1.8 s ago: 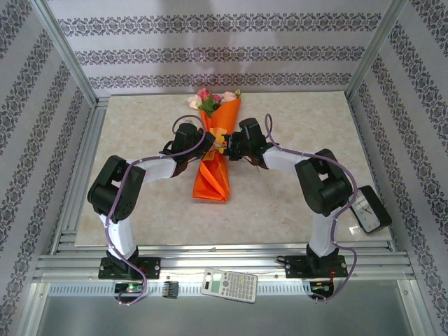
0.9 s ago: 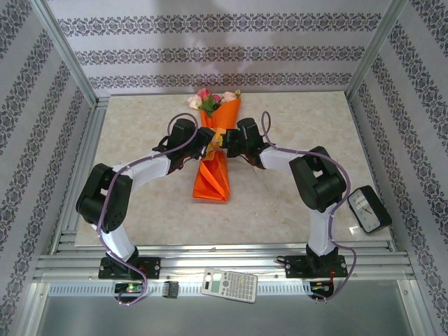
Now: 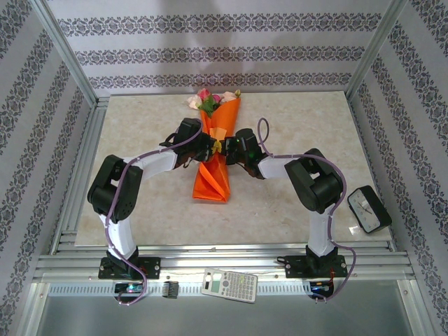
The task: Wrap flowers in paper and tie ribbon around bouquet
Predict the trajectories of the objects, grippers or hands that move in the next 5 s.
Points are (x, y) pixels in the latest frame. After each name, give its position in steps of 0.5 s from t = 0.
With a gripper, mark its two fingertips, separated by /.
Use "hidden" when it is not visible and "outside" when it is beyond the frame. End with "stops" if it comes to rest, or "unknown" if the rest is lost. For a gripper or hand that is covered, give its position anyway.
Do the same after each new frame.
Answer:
robot's right gripper: (219, 145)/(219, 145) (219, 145)/(219, 145) (220, 144)/(220, 149) (225, 136)/(225, 139) (218, 136)/(218, 142) (218, 137)/(218, 144) (219, 139)/(218, 147) (219, 138)/(219, 145) (219, 139)/(218, 143) (219, 142)/(219, 142) (220, 143)/(220, 143)

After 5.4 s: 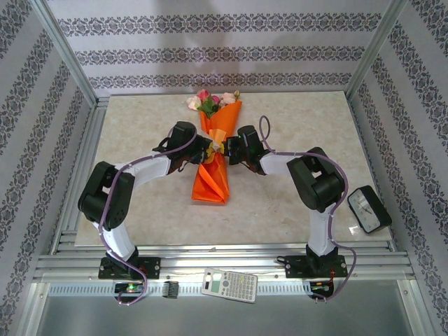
robot's left gripper: (211, 148)/(211, 145) (216, 141)/(216, 138) (213, 145)/(214, 142) (212, 148)/(213, 144) (212, 148)/(212, 144) (211, 148)/(212, 143) (211, 148)/(212, 143) (211, 148)/(212, 142) (211, 148)/(212, 141) (202, 146)/(204, 134) (194, 164)/(194, 141)
robot's right gripper: (221, 146)/(221, 146) (222, 146)/(222, 146) (222, 146)/(222, 146) (222, 140)/(222, 147) (216, 138)/(216, 144) (218, 140)/(217, 146) (218, 142)/(218, 147) (219, 143)/(219, 143) (224, 136)/(224, 136) (230, 139)/(230, 139) (230, 137)/(230, 138)

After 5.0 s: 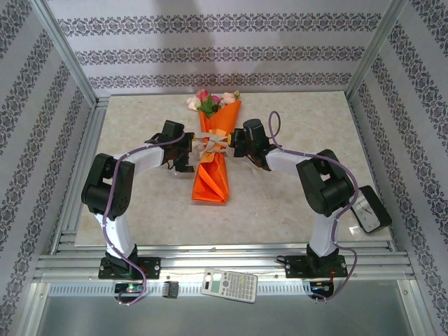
robot's left gripper: (194, 165)/(194, 141) (196, 159)/(198, 136) (164, 115)/(169, 103) (206, 163)/(207, 146) (202, 156)/(201, 136) (205, 157)/(204, 136) (207, 154)/(206, 134) (207, 150)/(206, 139) (201, 148)/(201, 148) (199, 151)/(199, 151) (201, 152)/(201, 152)
robot's right gripper: (230, 138)/(230, 138) (230, 138)/(230, 138) (229, 138)/(229, 138) (229, 140)/(229, 140) (229, 140)/(229, 140) (229, 140)/(229, 140) (229, 140)/(229, 140) (229, 140)/(229, 140) (229, 140)/(229, 140) (231, 138)/(231, 138) (240, 137)/(240, 137)

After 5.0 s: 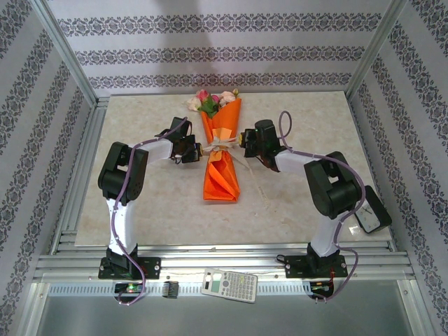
orange-wrapped flower bouquet: (220, 146) (220, 146) (220, 146) (220, 146) (220, 146) (220, 146) (219, 146) (216, 146) (213, 147) stops
robot's left gripper: (201, 152)/(201, 152) (204, 152)/(204, 152) (206, 147)/(206, 147) (207, 145)/(207, 145) (207, 146)/(207, 146) (205, 149)/(205, 149) (202, 154)/(202, 154) (195, 152)/(195, 152) (194, 153)/(194, 153) (191, 154)/(191, 154) (191, 157)/(191, 157)
robot's right gripper: (241, 137)/(241, 137) (254, 141)/(253, 142) (250, 136)/(249, 144) (237, 136)/(237, 144) (235, 138)/(234, 145) (240, 143)/(240, 143) (251, 144)/(251, 144) (255, 138)/(255, 138) (259, 136)/(259, 136) (259, 138)/(258, 138) (260, 141)/(260, 141)

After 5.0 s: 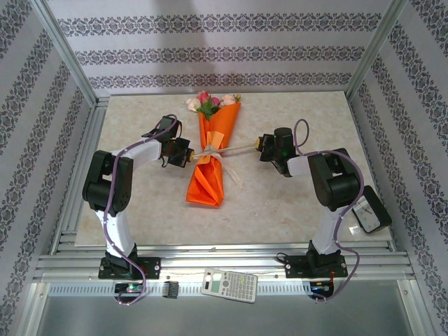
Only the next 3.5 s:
orange-wrapped flower bouquet: (211, 149) (212, 150) (219, 149) (222, 149) stops
robot's left gripper: (191, 157)/(191, 156) (191, 158)/(191, 158) (188, 159)/(188, 159) (188, 160)/(190, 153) (181, 157)/(191, 136) (148, 149)/(167, 131) (115, 185)/(141, 180) (126, 164)/(150, 161)
robot's right gripper: (260, 140)/(260, 141) (263, 141)/(263, 142) (271, 142)/(271, 142) (274, 140)/(274, 140) (275, 130)/(273, 142) (296, 128)/(312, 148) (305, 178)/(330, 185) (297, 154)/(321, 158)

